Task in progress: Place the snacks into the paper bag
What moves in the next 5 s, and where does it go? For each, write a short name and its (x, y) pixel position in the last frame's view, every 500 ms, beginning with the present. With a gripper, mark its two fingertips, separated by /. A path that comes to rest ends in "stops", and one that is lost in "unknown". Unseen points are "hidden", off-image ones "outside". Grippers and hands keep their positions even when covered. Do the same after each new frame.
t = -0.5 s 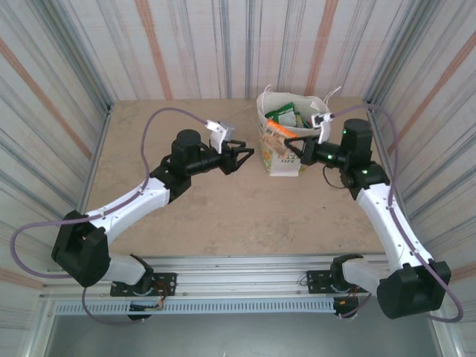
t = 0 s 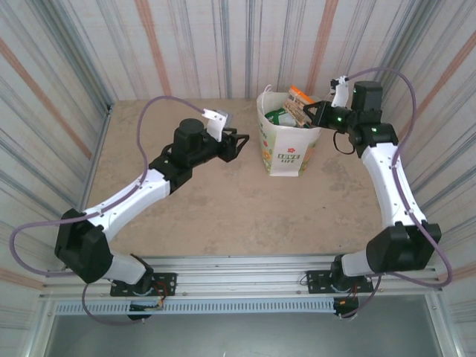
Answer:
robot's left gripper: (236, 132)/(247, 137) (244, 118)/(256, 123) (251, 107)/(264, 113) (262, 99)/(273, 103) (267, 99)/(268, 99) stops
robot's right gripper: (305, 109)/(305, 109) (298, 112)/(299, 112) (287, 109)/(297, 112) (319, 98)/(332, 101) (330, 106)/(344, 110) (324, 102)/(337, 107) (323, 103)/(336, 107) (319, 107)/(334, 111) (315, 109)/(328, 112) (316, 103)/(324, 105) (320, 101)/(320, 101)

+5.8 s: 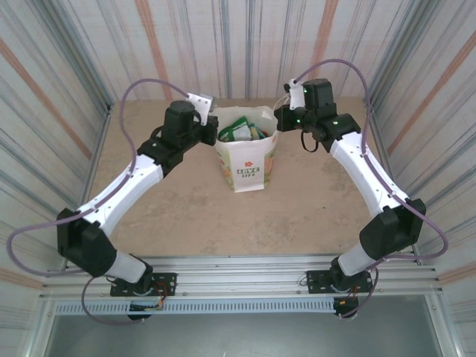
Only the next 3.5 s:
white floral paper bag: (245, 148) (237, 155) (241, 159) stops
robot's left gripper: (216, 119)/(216, 119) (206, 130)/(206, 130) (209, 135)/(209, 135) (179, 137)/(201, 141) (150, 168)/(177, 168) (153, 166)/(179, 170) (140, 170)/(165, 169) (140, 169)/(166, 168)
robot's right gripper: (276, 114)/(276, 114) (271, 123)/(271, 123) (276, 131)/(276, 131) (292, 134)/(308, 133) (314, 160)/(341, 163) (316, 168)/(340, 172) (315, 166)/(339, 168) (316, 165)/(340, 167)

